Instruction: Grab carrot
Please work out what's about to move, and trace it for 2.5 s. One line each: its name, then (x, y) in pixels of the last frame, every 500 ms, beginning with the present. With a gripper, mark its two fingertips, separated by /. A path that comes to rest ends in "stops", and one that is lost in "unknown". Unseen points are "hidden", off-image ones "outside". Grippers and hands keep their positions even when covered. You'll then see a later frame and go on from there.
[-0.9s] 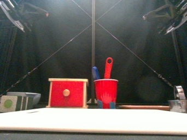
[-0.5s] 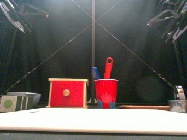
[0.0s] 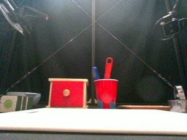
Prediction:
left gripper: (47, 19)/(47, 17) (46, 21)/(47, 19) (45, 25)/(46, 23) (45, 29)/(46, 27) (45, 31)/(46, 29) (44, 33)/(45, 31)

